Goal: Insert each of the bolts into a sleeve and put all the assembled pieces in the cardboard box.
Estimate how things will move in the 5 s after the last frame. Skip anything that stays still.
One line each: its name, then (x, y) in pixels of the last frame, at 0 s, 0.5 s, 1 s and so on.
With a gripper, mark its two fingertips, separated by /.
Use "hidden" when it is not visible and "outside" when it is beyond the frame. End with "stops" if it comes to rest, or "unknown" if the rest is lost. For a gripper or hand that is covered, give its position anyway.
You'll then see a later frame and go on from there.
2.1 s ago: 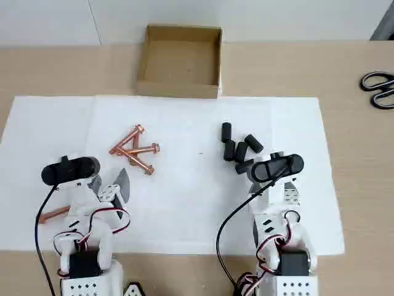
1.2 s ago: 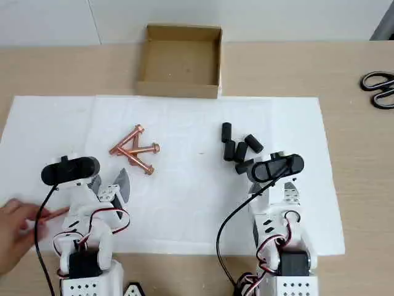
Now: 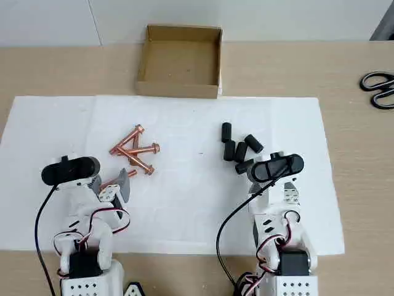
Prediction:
left gripper: (97, 173)/(124, 168) (97, 173)/(124, 168) (97, 173)/(124, 168) (97, 173)/(124, 168) (97, 173)/(124, 168) (97, 173)/(124, 168) (97, 173)/(124, 168) (97, 173)/(124, 168) (97, 173)/(124, 168) (95, 173)/(122, 168) (83, 172)/(111, 166)
right gripper: (252, 171)/(262, 168) (252, 171)/(262, 168) (252, 171)/(262, 168) (252, 171)/(262, 168) (252, 171)/(262, 168) (252, 171)/(262, 168) (252, 171)/(262, 168) (252, 171)/(262, 168) (252, 171)/(262, 168) (253, 171)/(263, 168) (259, 173)/(271, 169)

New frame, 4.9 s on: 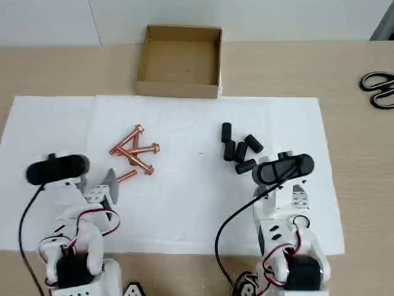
black sleeve: (254, 144) (254, 144) (254, 144) (254, 144) (254, 144) (255, 144) (254, 144) (257, 142) (258, 134) (262, 132) hidden
left gripper: (84, 173)/(111, 168) (77, 161)/(105, 154) (76, 159)/(105, 151) (77, 158)/(106, 151) (78, 158)/(106, 150) (78, 158)/(106, 150) (78, 158)/(106, 150) (78, 158)/(106, 150) (82, 162)/(109, 158) (85, 162)/(113, 161) (95, 152)/(122, 153)
right gripper: (258, 173)/(269, 170) (267, 169)/(282, 165) (264, 159)/(281, 154) (257, 148)/(277, 142) (249, 143)/(271, 135) (246, 144)/(266, 136) (247, 145)/(259, 137) (251, 143)/(262, 136) (251, 135)/(262, 128) (256, 139)/(269, 132) (260, 146)/(273, 140)

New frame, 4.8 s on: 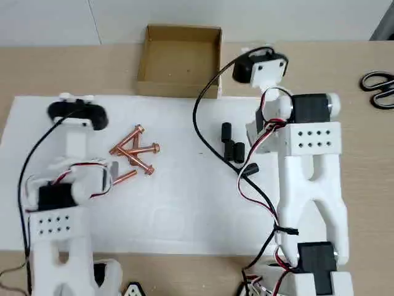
copper bolt: (127, 139) (127, 139) (127, 139) (126, 138) (130, 130) (131, 114) (146, 103) (164, 94) (147, 105) (134, 119) (173, 124)
copper bolt: (135, 147) (135, 147) (135, 147) (124, 146) (124, 146) (124, 146) hidden hidden hidden hidden hidden
black sleeve: hidden (268, 145) (267, 144) (267, 144) (267, 144) hidden hidden hidden hidden hidden (246, 168)
left gripper: (89, 160)/(117, 162) (103, 141)/(129, 140) (120, 132)/(143, 136) (124, 132)/(132, 134) (127, 123)/(135, 126) (129, 105)/(137, 107) (142, 91)/(152, 92) (159, 78)/(171, 78) (139, 86)/(154, 85) (125, 99)/(143, 97) (169, 105)/(184, 105)
right gripper: (259, 147)/(272, 141) (261, 146)/(275, 139) (259, 144)/(273, 138) (259, 144)/(273, 138) (259, 144)/(273, 138) (260, 143)/(274, 138) (261, 148)/(275, 143) (261, 154)/(277, 150) (250, 160)/(266, 156) (239, 165)/(254, 162) (238, 168)/(254, 166)

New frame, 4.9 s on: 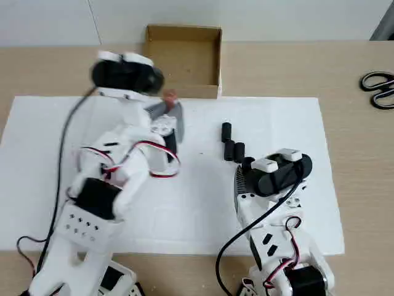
copper bolt: (168, 122) (195, 129) (221, 137) (221, 144) (222, 152) (222, 157) (223, 160) (225, 170) (226, 177) (237, 172) (255, 142)
black sleeve: (248, 168) (239, 171) (230, 174) (230, 175) (229, 177) (229, 178) (228, 178) (228, 179) (227, 179) (237, 176) (255, 147)
left gripper: (164, 103)/(179, 103) (191, 112)/(206, 112) (218, 120)/(233, 121) (218, 129)/(233, 130) (218, 138)/(233, 139) (218, 143)/(233, 145) (218, 147)/(234, 149) (217, 155)/(235, 160) (196, 154)/(229, 161) (145, 144)/(199, 142) (98, 140)/(154, 125)
right gripper: (239, 167)/(255, 165) (231, 171)/(247, 168) (223, 176)/(238, 171) (223, 177)/(237, 172) (222, 178)/(237, 173) (222, 178)/(236, 174) (222, 178)/(236, 174) (221, 178)/(236, 175) (220, 177)/(235, 175) (230, 174)/(245, 172) (248, 147)/(262, 143)

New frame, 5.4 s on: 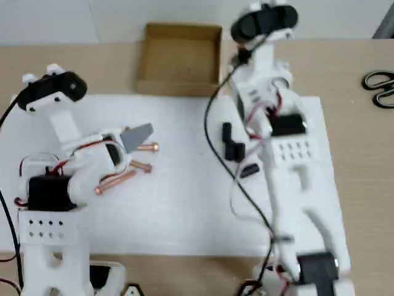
copper bolt: (243, 56) (199, 50) (199, 63) (199, 66) stops
black sleeve: (243, 59) (201, 55) (200, 69) (201, 73) stops
black sleeve: (239, 153) hidden hidden hidden (239, 153) (239, 153) hidden (239, 153) (240, 153) (245, 151) (256, 147)
left gripper: (97, 140)/(152, 125) (98, 144)/(153, 129) (98, 144)/(153, 129) (98, 144)/(153, 129) (98, 144)/(153, 129) (98, 144)/(153, 129) (101, 155)/(155, 143) (103, 160)/(157, 147) (103, 162)/(156, 150) (104, 162)/(157, 152) (103, 156)/(156, 150)
right gripper: (236, 60)/(249, 56) (195, 56)/(207, 52) (193, 64)/(208, 61) (201, 63)/(220, 59) (219, 65)/(240, 60) (249, 120)/(274, 115) (231, 160)/(252, 155) (230, 153)/(251, 149) (233, 151)/(249, 149) (239, 148)/(251, 148) (250, 144)/(263, 144)

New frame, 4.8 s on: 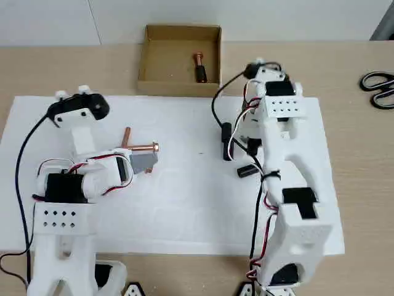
copper bolt: (132, 163) (132, 163) (132, 163) (132, 163) (133, 162) hidden hidden hidden (131, 138) (171, 127) (214, 134)
black sleeve: (253, 146) (261, 148) (261, 148) (262, 149) (262, 149) (256, 150) (253, 145) (255, 138) hidden (264, 164) (242, 172)
left gripper: (104, 163)/(158, 157) (100, 146)/(153, 141) (104, 146)/(139, 162) (119, 147)/(135, 174) (132, 152)/(140, 176) (139, 154)/(143, 170) (133, 144)/(138, 152) (119, 129)/(129, 134) (125, 125)/(139, 126) (165, 105)/(182, 106) (210, 113)/(227, 113)
right gripper: (247, 142)/(260, 144) (254, 146)/(268, 144) (255, 147)/(268, 145) (255, 147)/(268, 145) (255, 147)/(268, 145) (250, 147)/(263, 145) (246, 144)/(260, 141) (256, 141)/(272, 138) (269, 152)/(287, 148) (255, 162)/(272, 160) (235, 171)/(250, 168)

